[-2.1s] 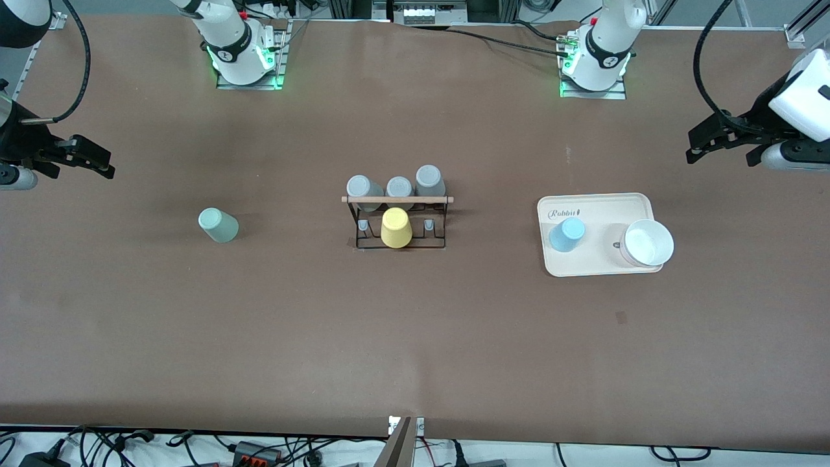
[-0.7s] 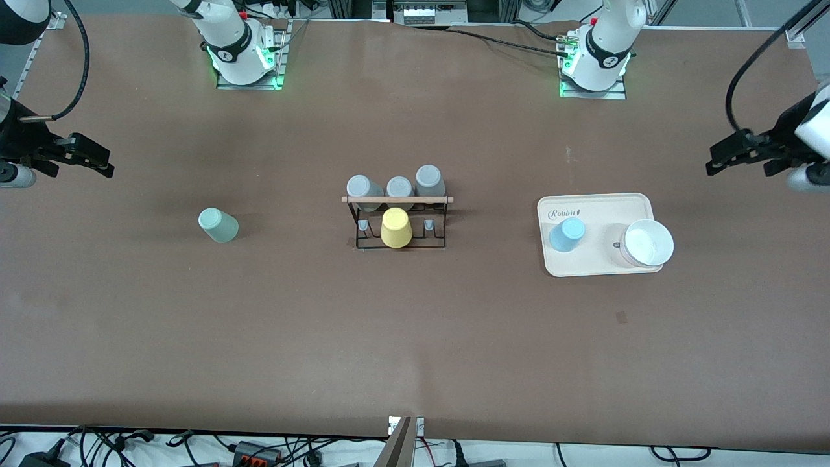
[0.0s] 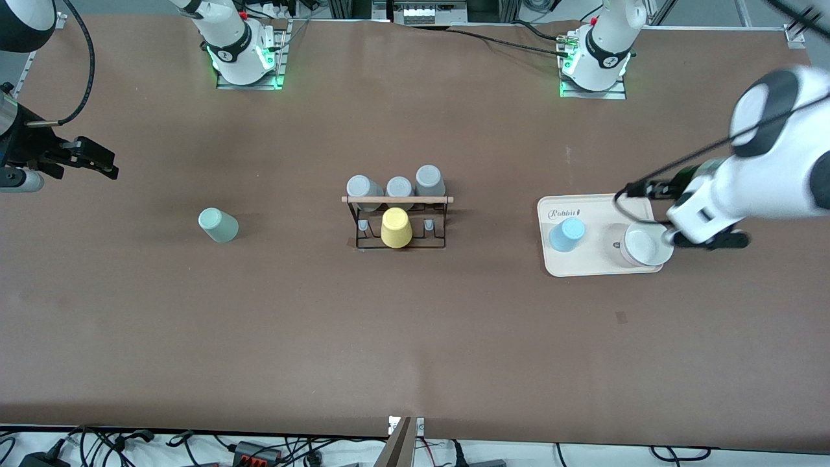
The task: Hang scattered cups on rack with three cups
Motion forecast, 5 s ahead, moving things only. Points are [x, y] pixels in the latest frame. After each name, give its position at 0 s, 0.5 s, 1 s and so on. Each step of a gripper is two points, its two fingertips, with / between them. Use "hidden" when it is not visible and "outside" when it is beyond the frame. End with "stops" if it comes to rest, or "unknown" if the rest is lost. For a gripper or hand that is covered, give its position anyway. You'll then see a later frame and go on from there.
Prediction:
light blue cup: [567, 235] [567, 235] [567, 235] [567, 235] [558, 235] [536, 236] [514, 237] [461, 230] [432, 225] stops
robot's left gripper: [632, 192]/[676, 192] [590, 231]/[627, 226] [558, 232]/[591, 226] [555, 232]/[586, 227] [560, 233]/[582, 229] [571, 240]/[595, 235] [511, 234]/[536, 224] [450, 221]/[474, 209] [420, 220]/[444, 207] stops

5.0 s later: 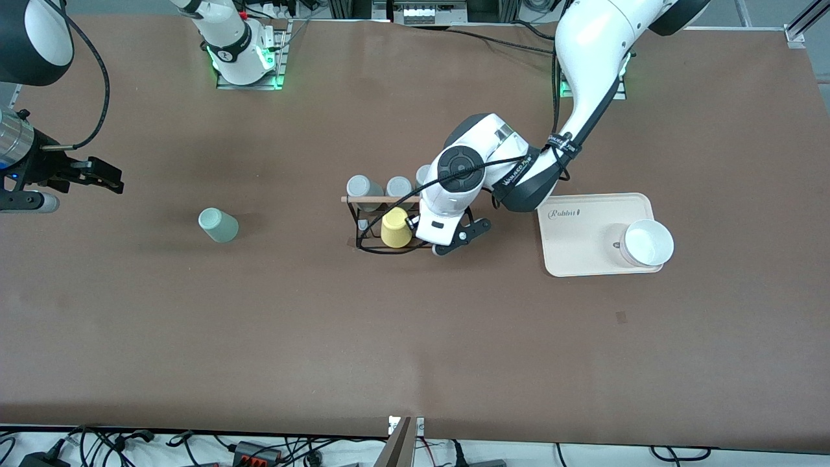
robot's left gripper: [420, 225]/[443, 212] [422, 236]/[452, 218] [503, 252]/[535, 224] [597, 247]/[635, 224] [619, 239]/[660, 219] [692, 212]/[743, 203] [729, 182]/[785, 180] [732, 179]/[788, 178] stops
robot's right gripper: [69, 188]/[119, 189] [69, 190]/[118, 191] [76, 194]/[125, 194] [96, 203]/[141, 203] [133, 223]/[174, 221] [163, 228]/[201, 225] [190, 224]/[225, 223] [194, 224]/[229, 224] [194, 222]/[228, 223] [199, 222]/[227, 223] [205, 230]/[230, 230]

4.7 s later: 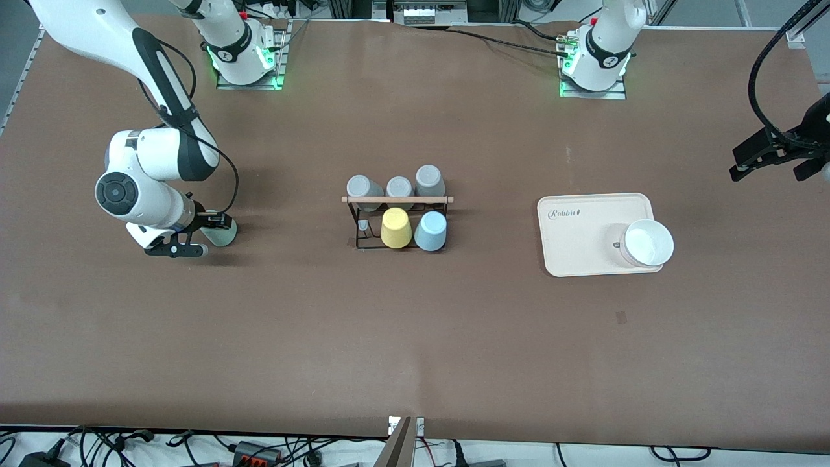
mint green cup: [217, 228] [230, 235] [283, 231] [336, 228] [356, 227] [364, 227] stops
robot's left gripper: [738, 176]/[798, 176] [727, 182]/[783, 183] [731, 181]/[785, 181] [729, 177]/[784, 176] stops
robot's right gripper: [201, 224]/[225, 225] [210, 231]/[236, 231] [274, 222]/[302, 225] [322, 214]/[350, 218] [339, 214]/[367, 216] [346, 216]/[373, 218] [349, 221]/[375, 223] [341, 224]/[379, 230] [281, 235]/[323, 246] [153, 256]/[198, 264] [75, 247]/[123, 252]

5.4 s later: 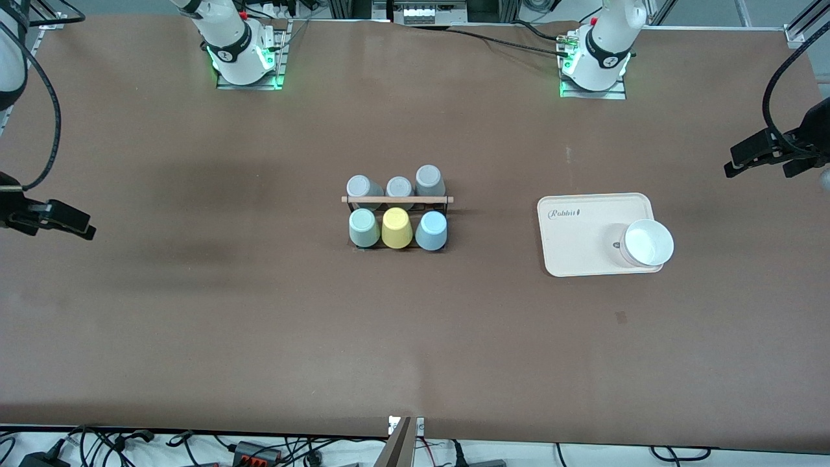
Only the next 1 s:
robot's right gripper: [39, 230]/[91, 234] [53, 207]/[103, 207] [62, 172]/[111, 173]

